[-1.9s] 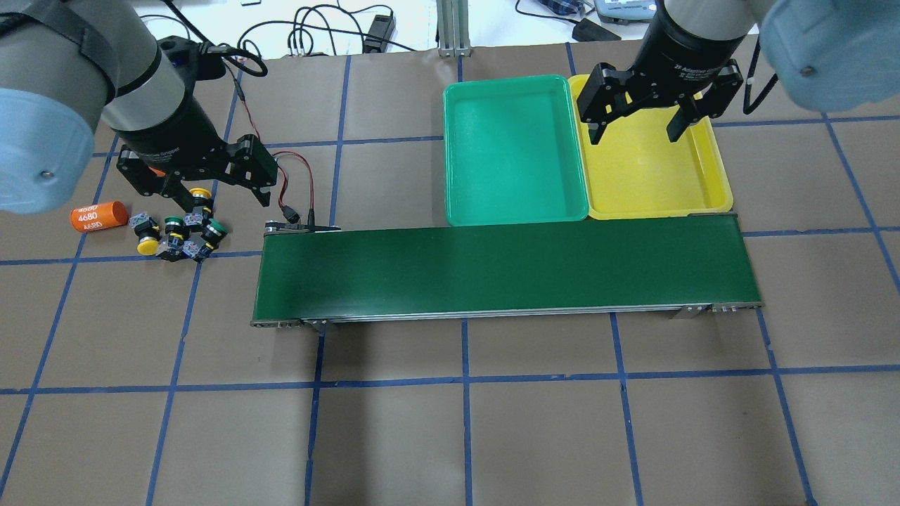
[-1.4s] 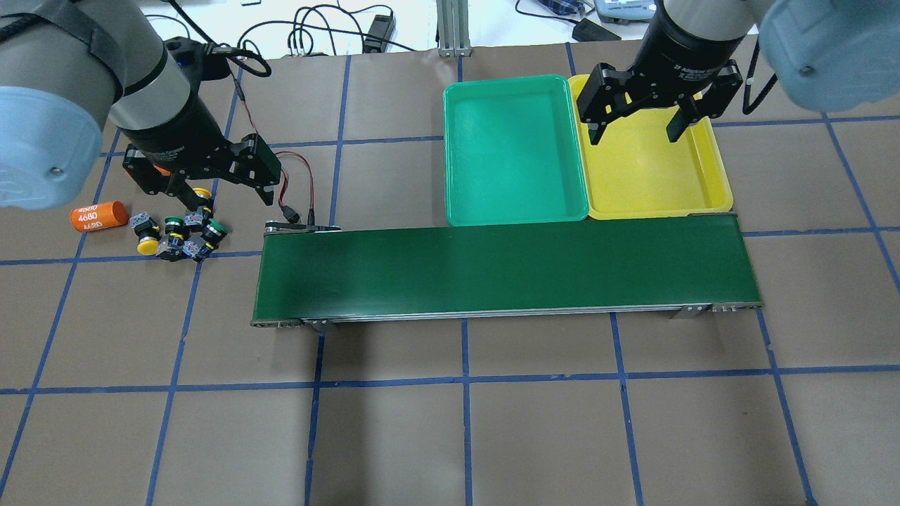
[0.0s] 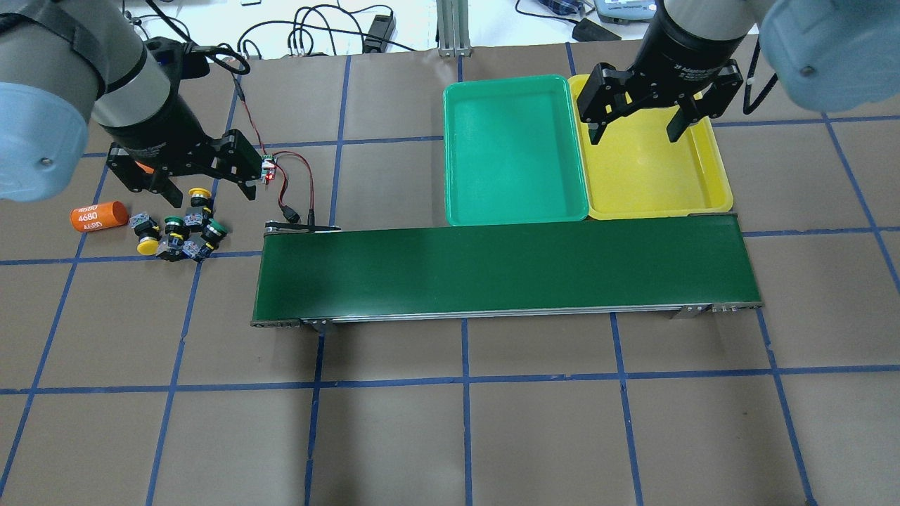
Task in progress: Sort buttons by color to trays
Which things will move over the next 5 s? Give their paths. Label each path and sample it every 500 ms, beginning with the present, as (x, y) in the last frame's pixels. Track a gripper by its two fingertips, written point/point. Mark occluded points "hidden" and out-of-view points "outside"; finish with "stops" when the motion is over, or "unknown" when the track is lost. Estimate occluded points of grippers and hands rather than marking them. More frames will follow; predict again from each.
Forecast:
robot's left gripper: (184, 201)/(251, 194) (147, 191)/(211, 178) (107, 173)/(165, 162) (93, 153)/(147, 147) (107, 142)/(156, 138) (122, 148)/(167, 146) (124, 145)/(168, 145) (125, 151)/(168, 153) (121, 150)/(164, 153) stops

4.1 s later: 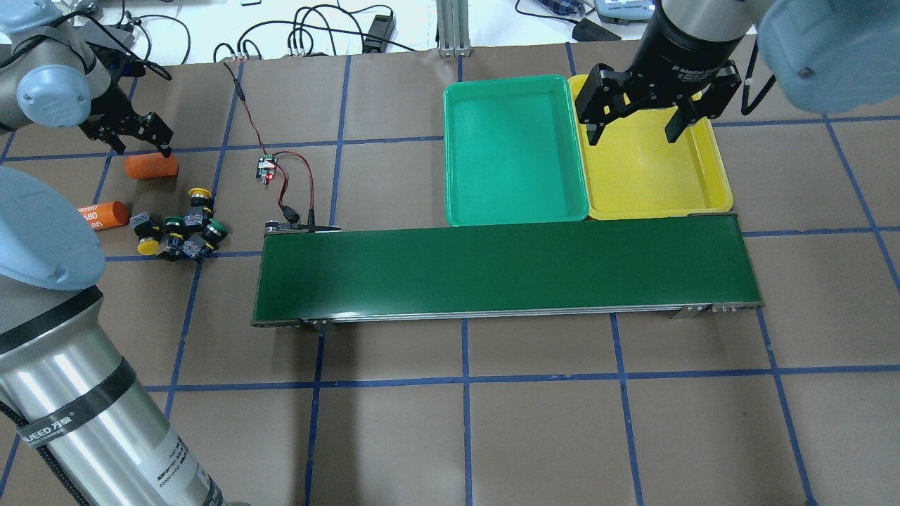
plain orange cylinder: (152, 166) (149, 166) (146, 166) (143, 166) (143, 166) (144, 166) (144, 167) (148, 166) (166, 155) (198, 164) (249, 213)
robot's left gripper: (120, 149)/(163, 153) (115, 156)/(158, 158) (117, 151)/(159, 152) (119, 154)/(160, 154) (114, 155)/(156, 155) (118, 157)/(159, 157) (122, 166)/(162, 165) (125, 164)/(163, 163) (144, 140)/(185, 139) (185, 180)/(231, 174) (237, 221)/(283, 217)

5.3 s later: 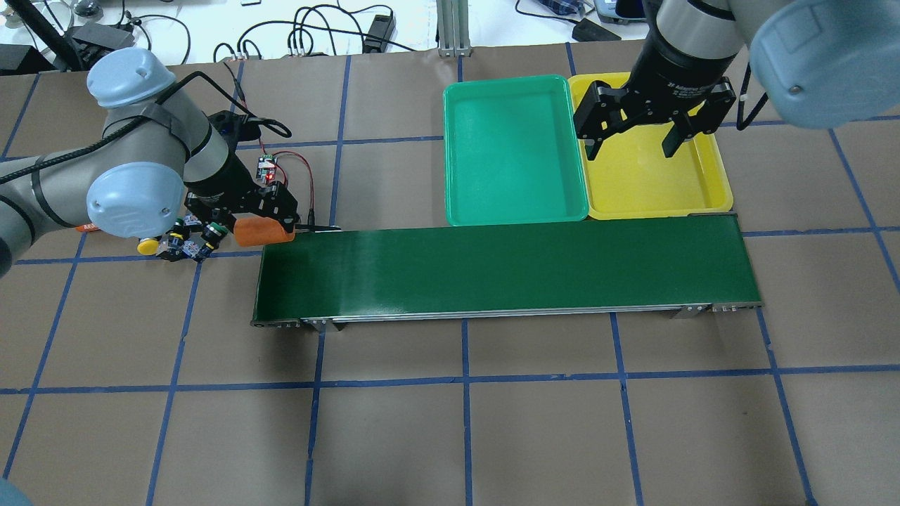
plain orange cylinder: (264, 231) (276, 248) (279, 254) (286, 260) (294, 261) (309, 259) (323, 257) (336, 258) (348, 259) (360, 259) (373, 259)
robot's left gripper: (243, 232)/(289, 229) (255, 249)/(302, 249) (257, 253)/(303, 255) (260, 257)/(307, 259) (251, 249)/(302, 251) (173, 194)/(227, 194) (94, 192)/(146, 187) (74, 196)/(123, 188) (76, 197)/(123, 191) (65, 204)/(113, 199) (64, 209)/(112, 204)
robot's right gripper: (592, 154)/(662, 152) (592, 154)/(662, 153) (592, 154)/(663, 153) (593, 154)/(663, 152) (598, 151)/(669, 149) (609, 145)/(681, 138) (585, 151)/(653, 145) (541, 177)/(593, 158) (552, 234)/(588, 202) (592, 268)/(611, 224) (661, 274)/(666, 225)

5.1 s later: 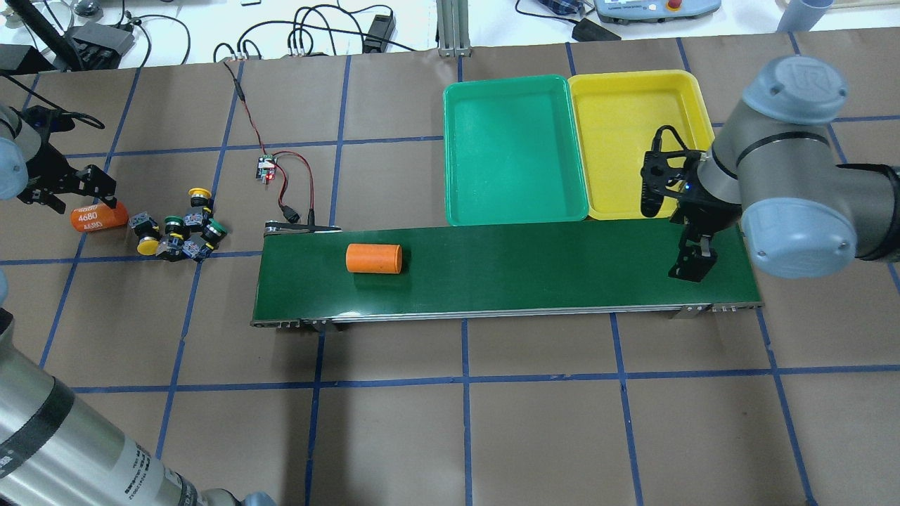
plain orange cylinder: (374, 259) (385, 258) (399, 257) (408, 257) (420, 257) (435, 256) (448, 256) (460, 256) (472, 254) (487, 254) (500, 254)
orange cylinder labelled 4680: (100, 216) (100, 216) (100, 216) (100, 216) (107, 205) (127, 182) (196, 188) (237, 225) (272, 243) (280, 253) (289, 257)
robot's left gripper: (64, 209)/(112, 205) (68, 212)/(115, 207) (68, 213)/(115, 208) (73, 216)/(119, 212) (74, 209)/(117, 206) (104, 180)/(149, 179) (178, 188)/(225, 186) (219, 229)/(268, 225) (250, 246)/(297, 244) (252, 252)/(300, 250) (250, 252)/(301, 250)
robot's right gripper: (669, 273)/(673, 223) (703, 264)/(697, 212) (697, 272)/(684, 220) (695, 285)/(679, 234) (695, 289)/(678, 238) (693, 294)/(676, 243) (695, 287)/(679, 235) stops

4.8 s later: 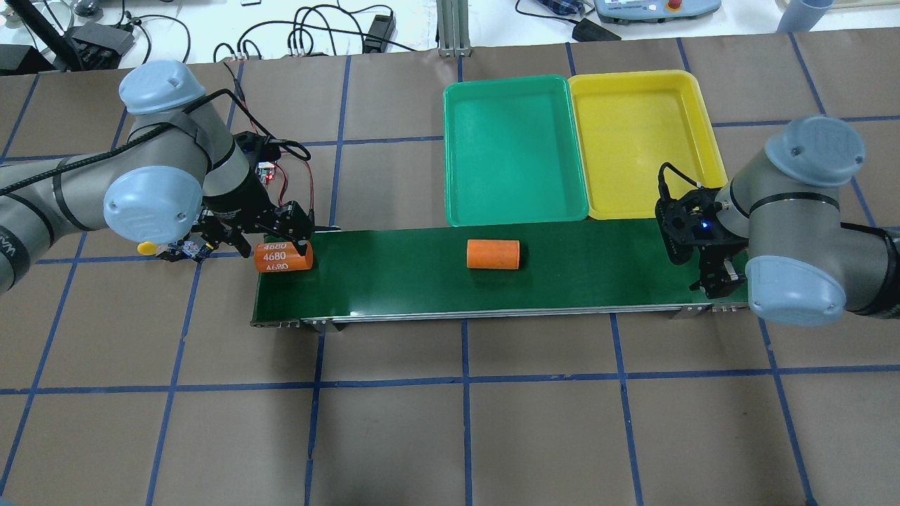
plain orange cylinder: (494, 254) (507, 254) (521, 253) (534, 252) (547, 252) (559, 252) (570, 252) (583, 251) (598, 250) (610, 249) (622, 249)
orange cylinder labelled 4680: (284, 256) (296, 258) (309, 257) (322, 257) (334, 256) (346, 256) (357, 256) (370, 259) (384, 262) (395, 261) (407, 260)
yellow-capped push button: (146, 235) (146, 235) (146, 235) (146, 235) (146, 235) (146, 235) (146, 235) (141, 223) (155, 210) (215, 220) (268, 235)
robot's left gripper: (251, 254)/(302, 251) (240, 237)/(293, 235) (146, 182)/(202, 175) (105, 187)/(153, 179) (109, 210)/(140, 204) (120, 219)/(152, 212) (130, 224)/(159, 218) (133, 220)/(152, 217) (135, 184)/(156, 182) (217, 177)/(237, 178) (265, 220)/(284, 222)
robot's right gripper: (693, 285)/(677, 234) (692, 286)/(676, 235) (690, 284)/(674, 234) (669, 287)/(656, 236) (637, 291)/(625, 240) (613, 289)/(603, 237) (608, 280)/(599, 229) (608, 280)/(599, 229) (618, 279)/(609, 229) (651, 274)/(642, 225) (694, 272)/(685, 223)

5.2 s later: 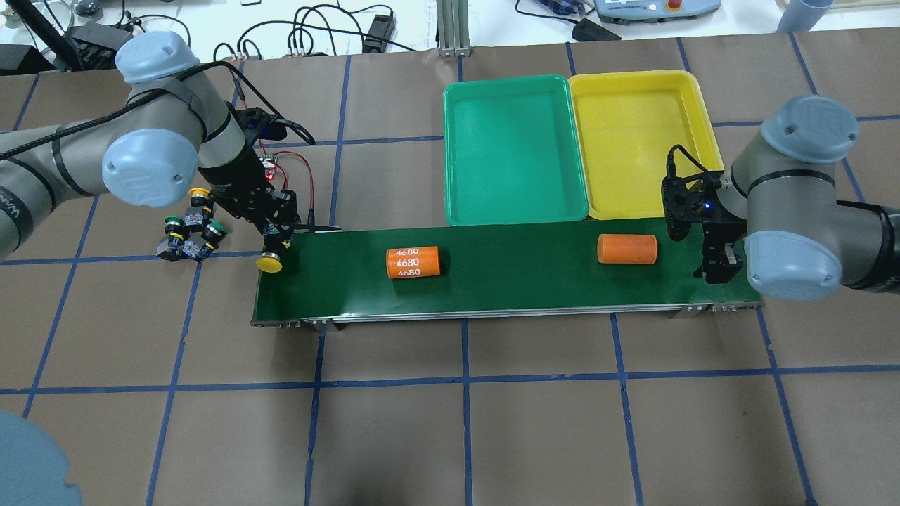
plain orange cylinder: (627, 249) (639, 248) (650, 247) (662, 247) (673, 246) (684, 246) (695, 245) (709, 245) (721, 243) (728, 243) hidden
orange cylinder labelled 4680: (412, 261) (424, 261) (437, 261) (450, 261) (460, 261) (471, 260) (481, 259) (495, 259) (507, 259) (517, 258) (523, 257)
yellow-capped push button: (273, 249) (280, 258) (290, 261) (302, 260) (313, 260) (323, 259) (333, 259) (347, 257) (358, 257) (368, 257) (374, 257)
robot's left gripper: (268, 231)/(288, 234) (272, 242)/(292, 245) (250, 223)/(295, 229) (171, 182)/(222, 187) (122, 200)/(168, 206) (135, 218)/(177, 220) (144, 227)/(184, 229) (146, 230)/(185, 232) (150, 232)/(183, 233) (155, 233)/(181, 234) (159, 237)/(184, 238)
robot's right gripper: (698, 272)/(689, 222) (677, 273)/(669, 223) (644, 276)/(637, 226) (663, 272)/(654, 223) (700, 274)/(687, 225) (682, 277)/(670, 228) (691, 276)/(679, 227) (710, 275)/(700, 226) (690, 276)/(678, 227) (654, 278)/(637, 229) (674, 275)/(660, 226)

